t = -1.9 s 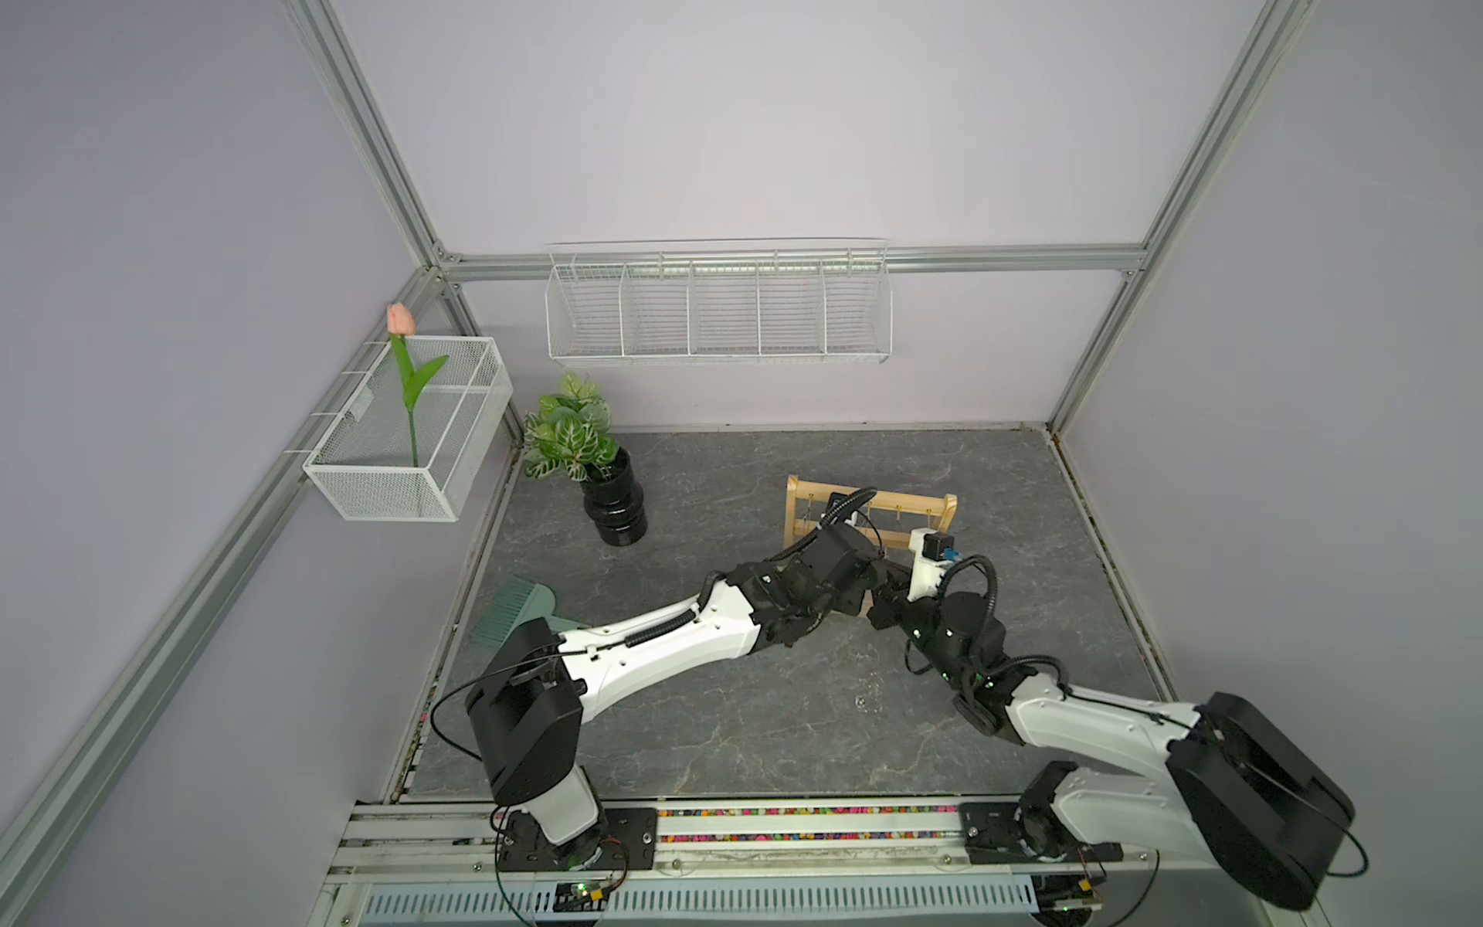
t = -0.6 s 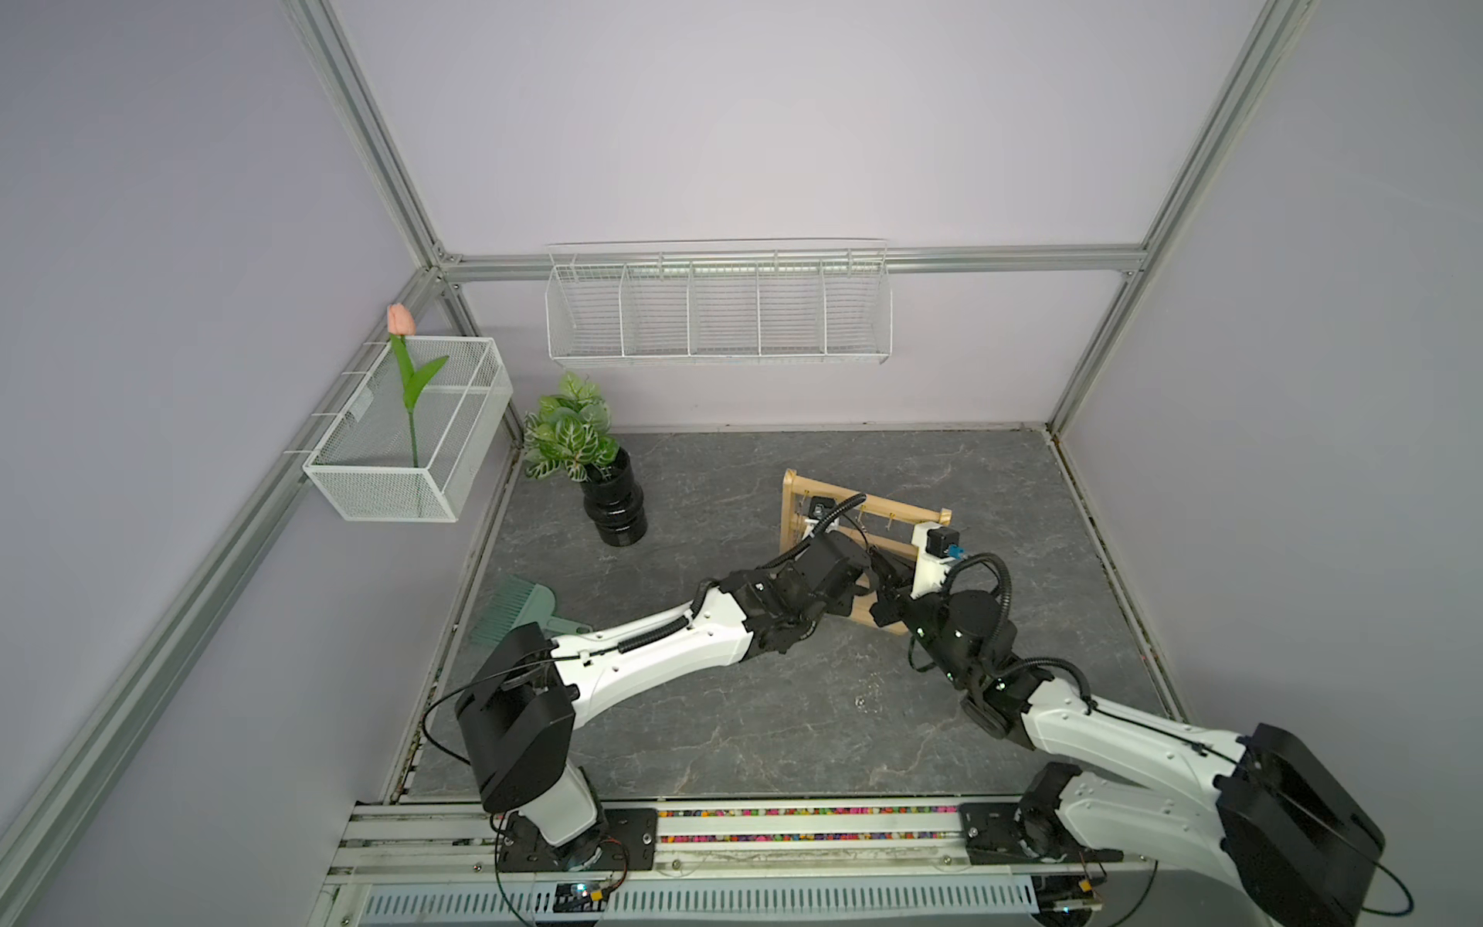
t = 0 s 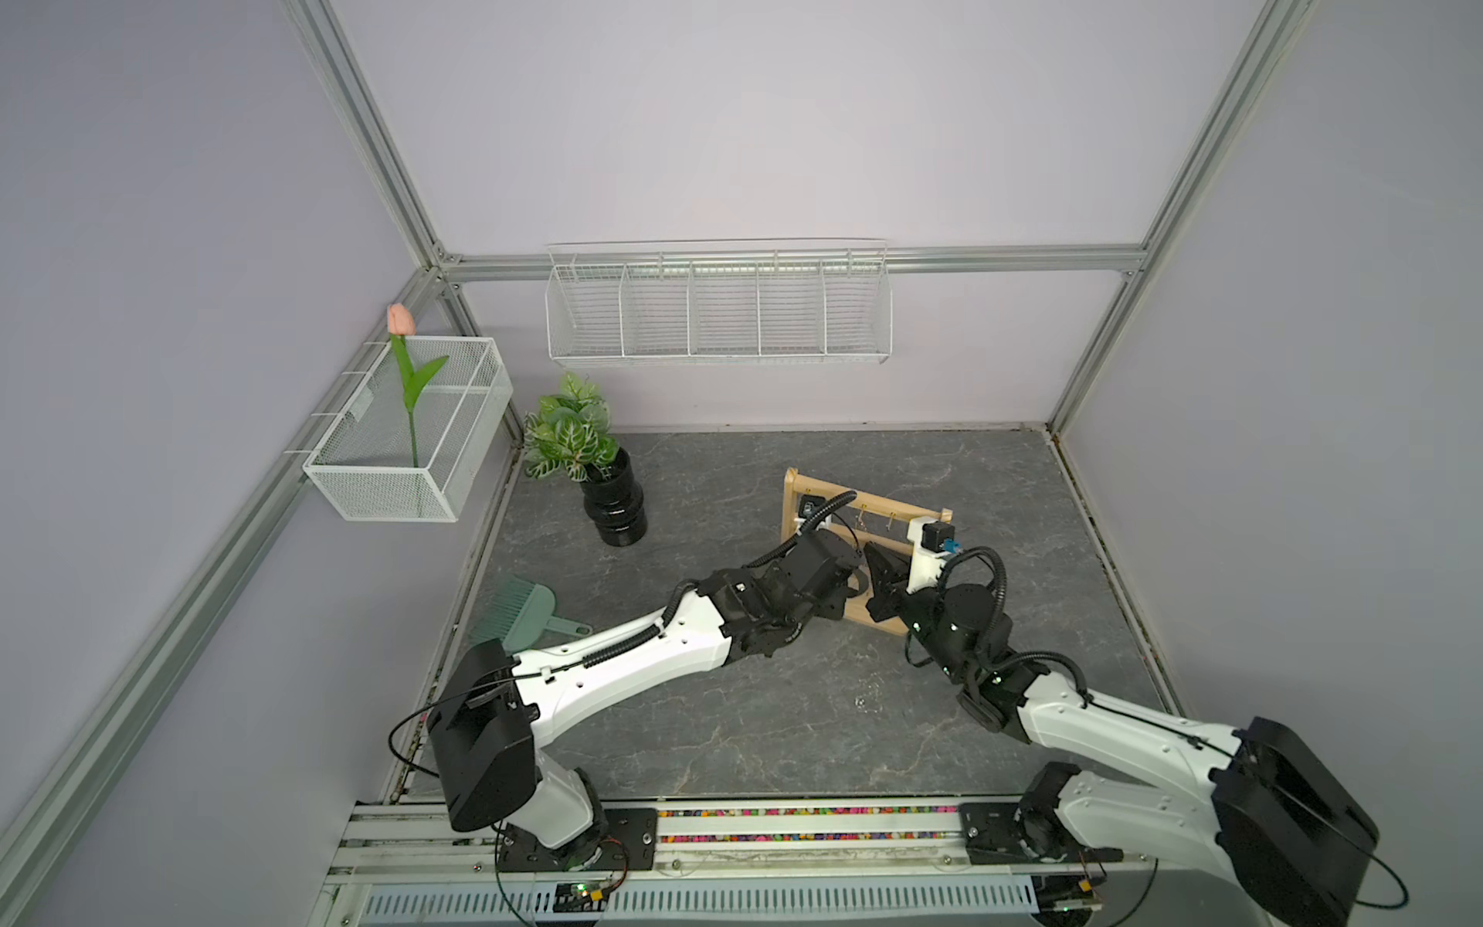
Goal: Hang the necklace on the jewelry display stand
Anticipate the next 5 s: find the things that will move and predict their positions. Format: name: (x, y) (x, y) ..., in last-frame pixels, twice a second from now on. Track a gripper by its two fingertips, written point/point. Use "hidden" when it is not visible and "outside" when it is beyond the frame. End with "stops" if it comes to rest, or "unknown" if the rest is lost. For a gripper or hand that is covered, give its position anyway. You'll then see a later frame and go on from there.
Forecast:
robot's left gripper: (812, 566)/(836, 570) (821, 568)/(847, 573) (834, 559)/(858, 563) (838, 548)/(861, 551) (853, 546)/(863, 547) (861, 550)/(863, 550) (846, 555)/(849, 555) (842, 552)/(859, 555) (857, 547)/(862, 548) (861, 545)/(861, 545) (851, 551)/(851, 551)

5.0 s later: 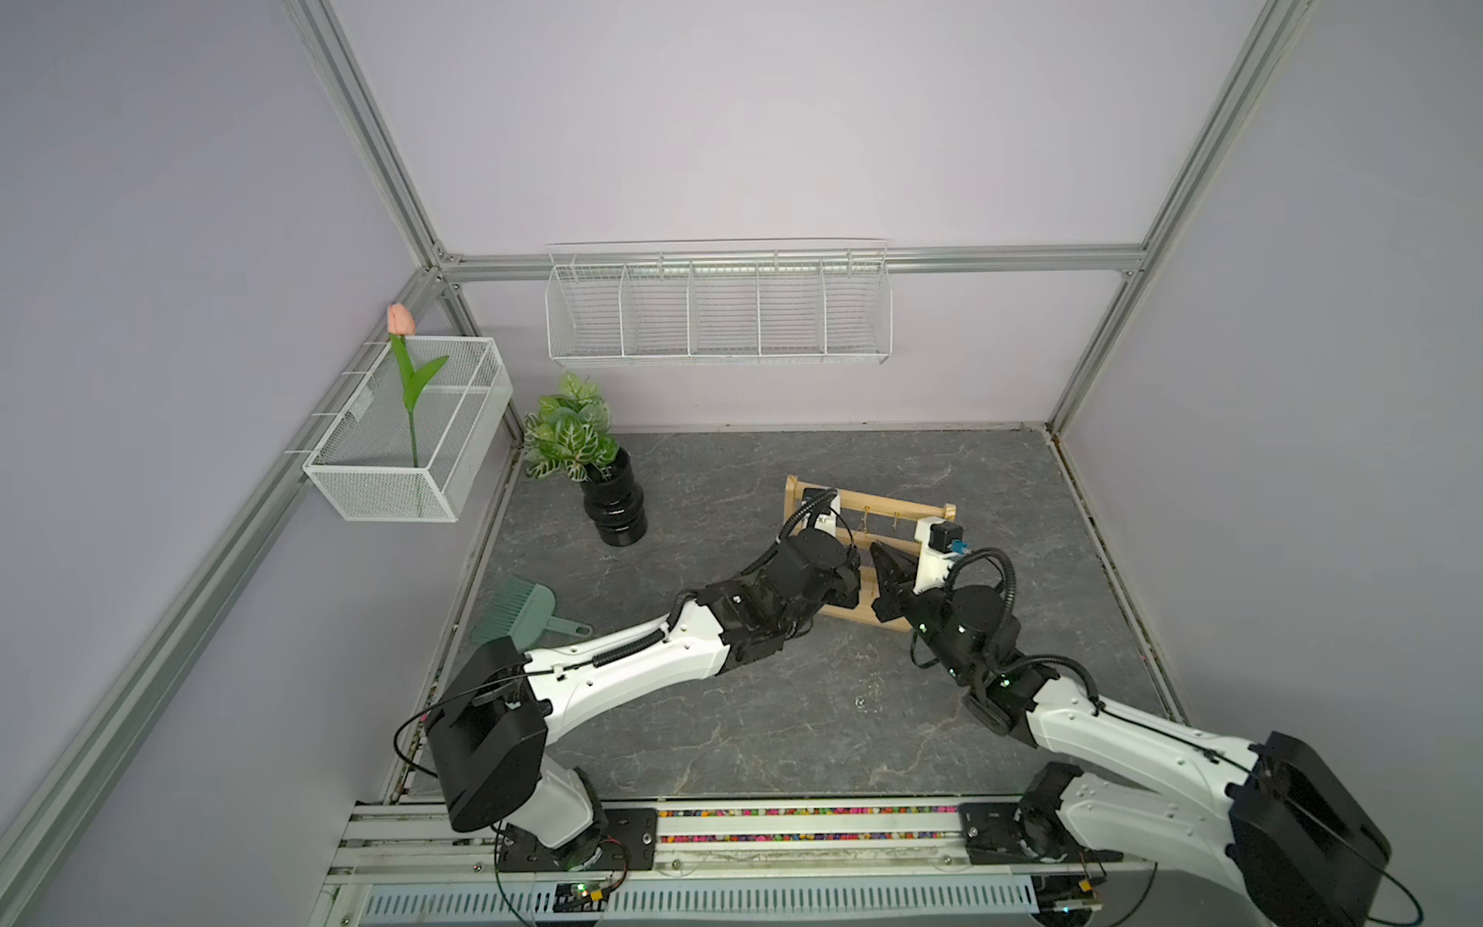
robot's left gripper: (849, 551)/(850, 551) (847, 550)/(847, 550) (846, 551)/(847, 551) (834, 553)/(852, 555) (840, 554)/(864, 557) (811, 624)/(835, 631) (760, 628)/(784, 631) (765, 627)/(787, 630) (758, 621)/(781, 624) (754, 620)/(777, 622) (774, 630)/(796, 635)
robot's right gripper: (872, 545)/(874, 545) (868, 544)/(869, 543) (866, 542)/(872, 540) (866, 541)/(881, 538) (881, 550)/(904, 545) (891, 601)/(917, 595) (880, 682)/(901, 678) (867, 692)/(883, 690) (869, 695)/(878, 694) (878, 689)/(880, 689) (882, 655)/(883, 655)

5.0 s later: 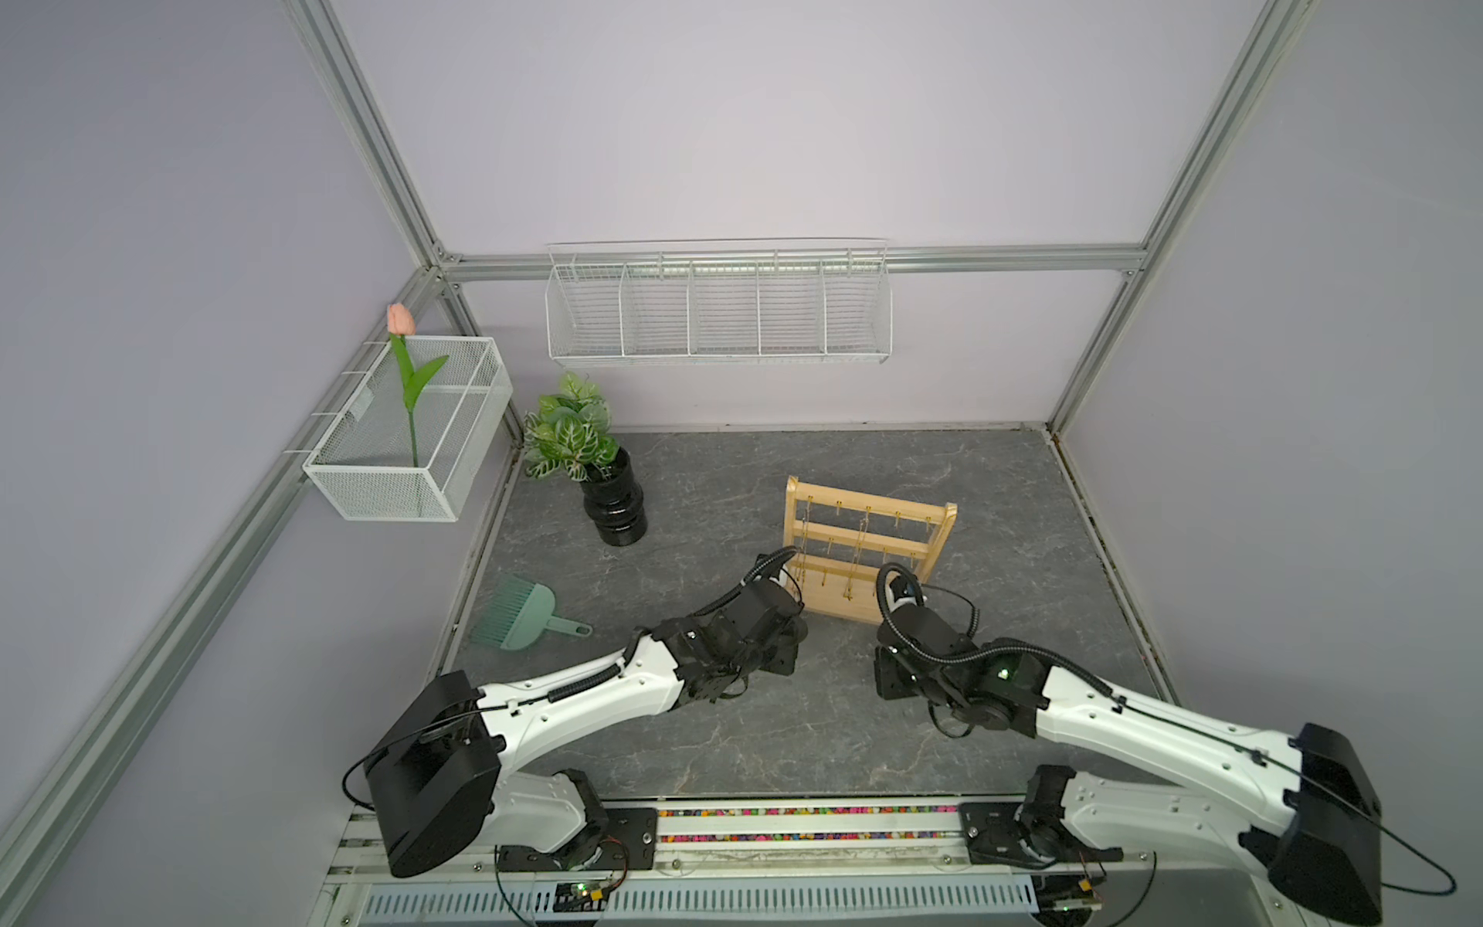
thin silver necklace: (871, 684) (862, 649) (856, 639) (849, 634) (845, 630) (839, 628) stops
robot's left gripper: (774, 630)/(796, 635) (817, 622)/(838, 629) (837, 627)/(855, 636) (833, 639)/(851, 649) (827, 638)/(847, 648) (824, 629)/(844, 639) (820, 624)/(838, 633) (819, 620)/(837, 630) (821, 612)/(839, 624) stops
robot's right gripper: (882, 655)/(883, 655) (866, 621)/(868, 621) (857, 614)/(859, 613) (855, 606)/(856, 605) (849, 602)/(851, 601) (843, 601)/(844, 600) (838, 602)/(839, 601) stops

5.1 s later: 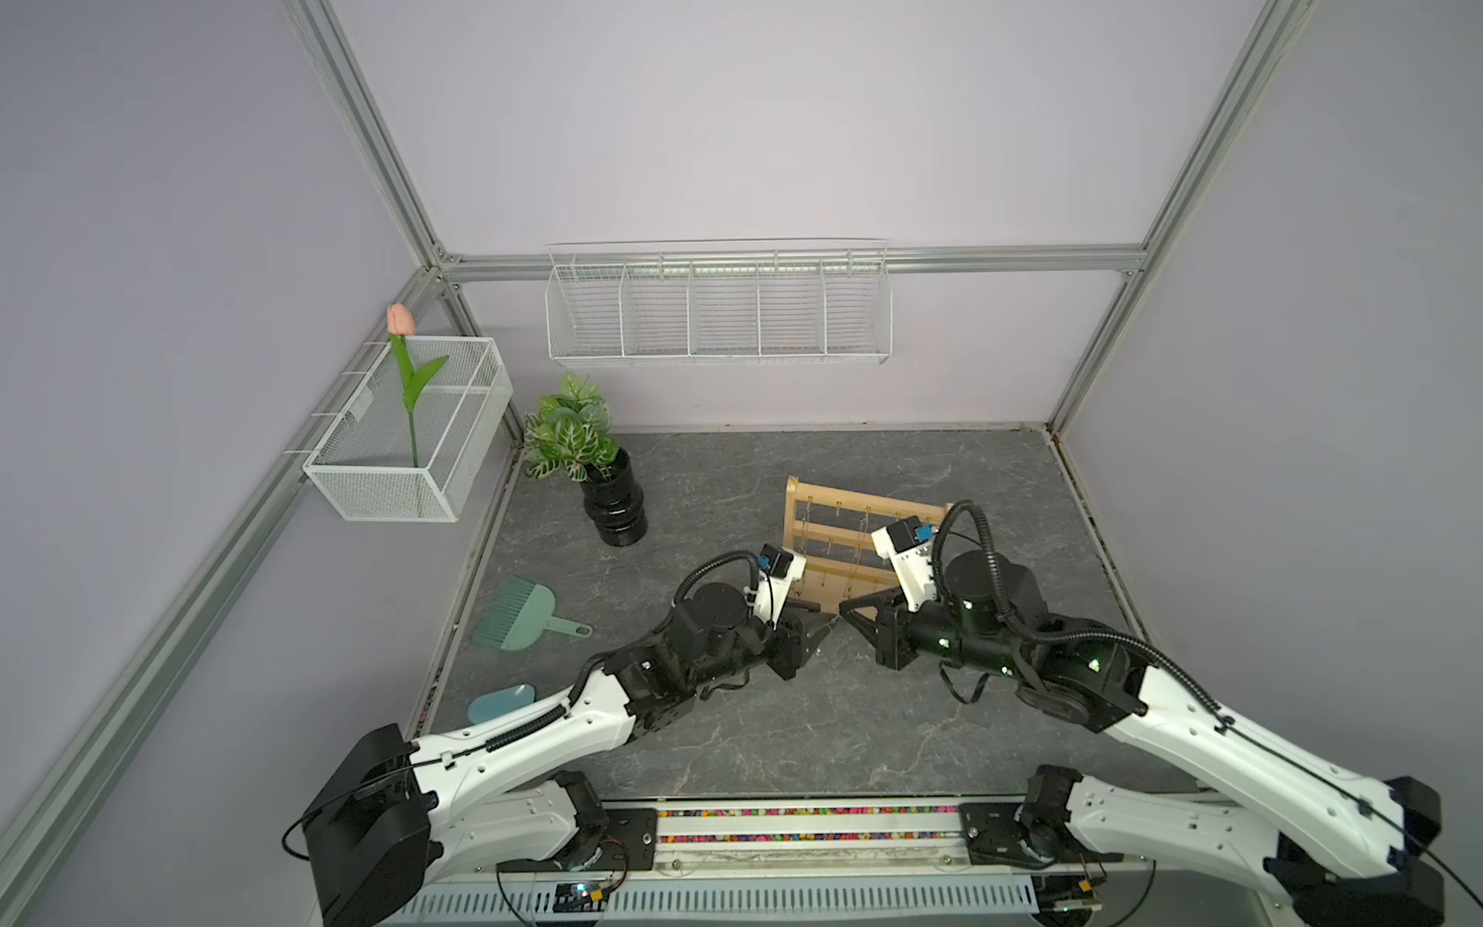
robot's left gripper: (820, 609)/(835, 620) (817, 620)/(836, 634) (817, 630)/(837, 644) (820, 631)/(834, 642) (816, 636)/(838, 649) (821, 634)/(844, 647) (819, 628)/(840, 642) (821, 625)/(840, 650) (837, 610)/(855, 633) (844, 618)/(852, 628) (849, 625)/(849, 625)
robot's right gripper: (840, 608)/(842, 607) (856, 601)/(857, 600) (857, 597)/(858, 597) (858, 596)/(859, 595) (856, 586)/(857, 586) (865, 577)/(866, 576) (876, 577)/(878, 577) (864, 585)/(865, 585) stops

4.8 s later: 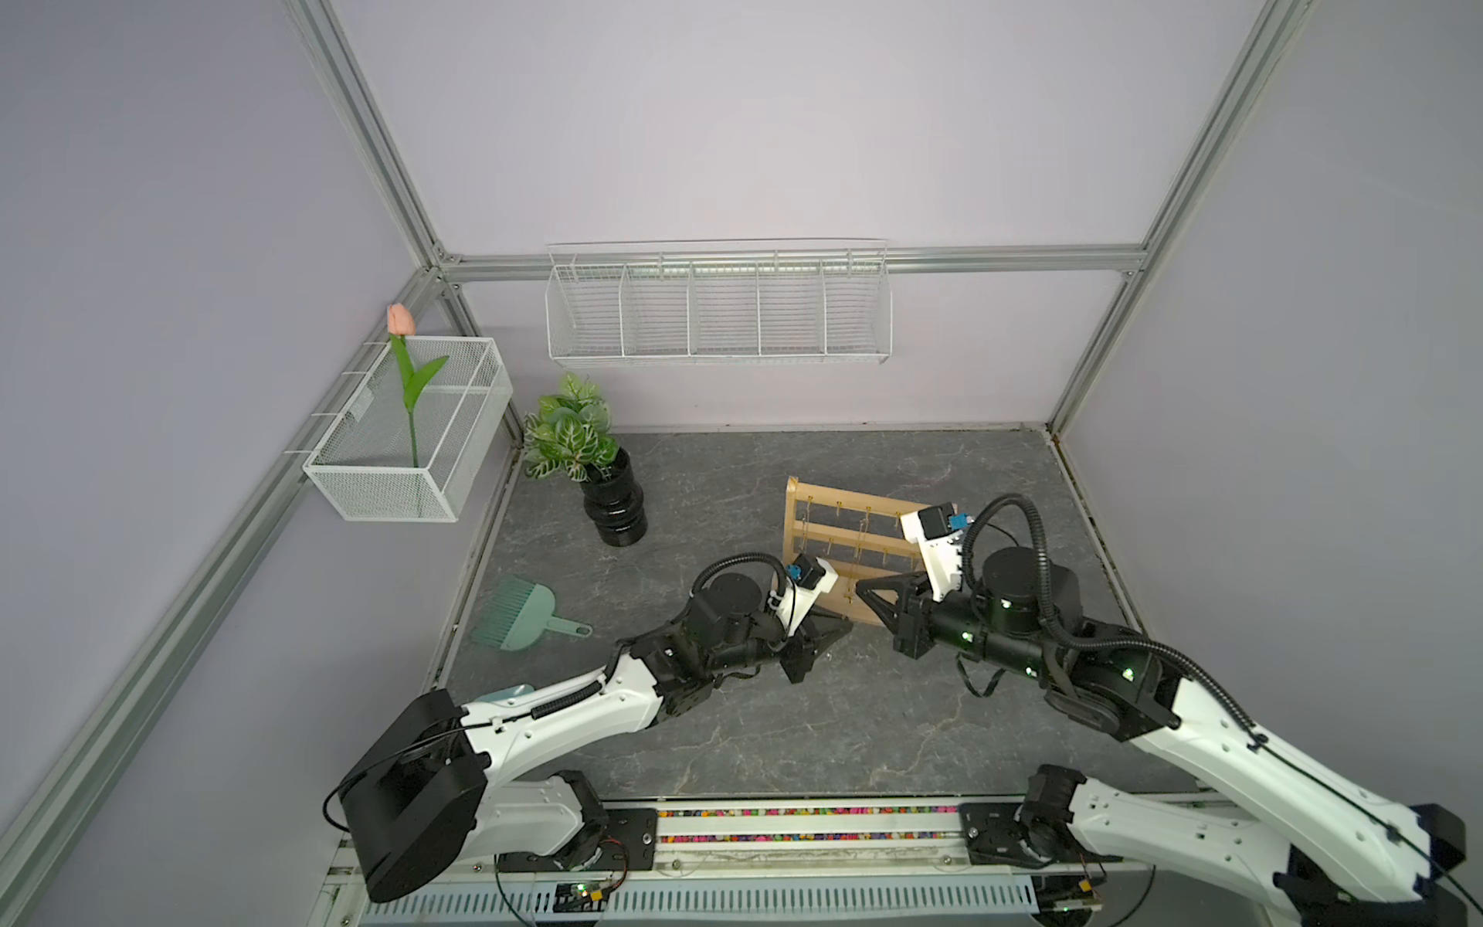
thin silver necklace: (846, 633) (846, 633) (842, 612) (847, 594) stops
robot's left gripper: (847, 622)/(851, 627) (847, 622)/(847, 622) (838, 588)/(839, 588) (847, 563)/(848, 563) (860, 575)/(860, 575) stops
robot's right gripper: (857, 587)/(858, 586) (856, 587)/(857, 586) (849, 620)/(851, 619) (855, 637)/(865, 627) (863, 605)/(873, 598) (859, 594)/(868, 588) (850, 590)/(859, 584) stops

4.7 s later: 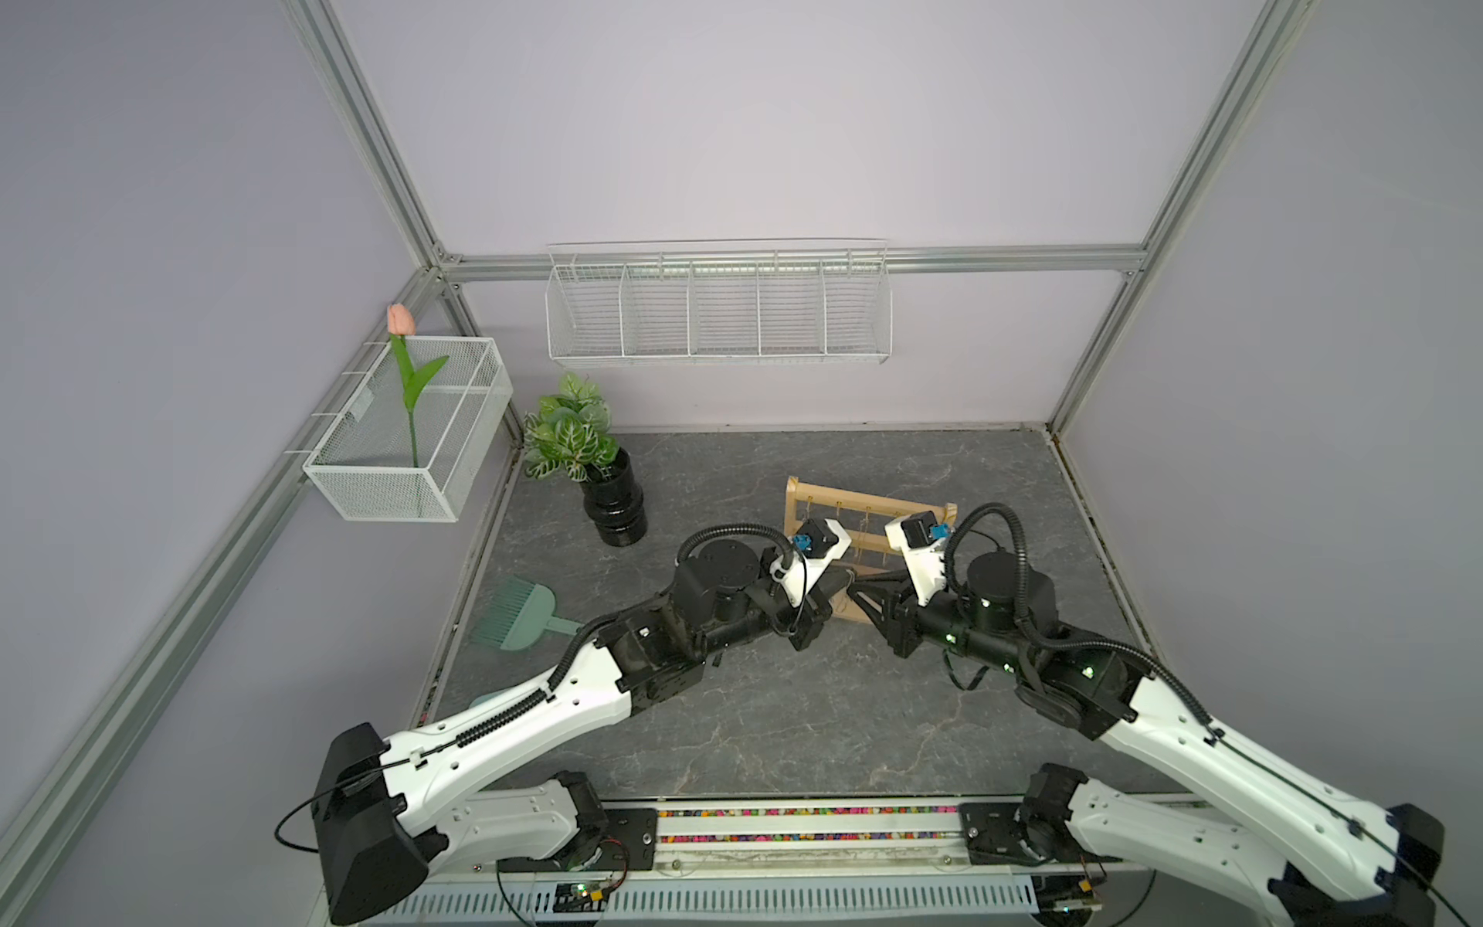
robot's right gripper: (847, 587)/(855, 582) (847, 581)/(849, 579) (863, 564)/(865, 563) (867, 560)/(868, 559) (870, 561)/(872, 560) (866, 565)/(867, 564) (866, 565)/(867, 564) (863, 565)/(864, 564) (858, 564)/(860, 563) (868, 562)/(869, 561) (871, 563)/(873, 562)

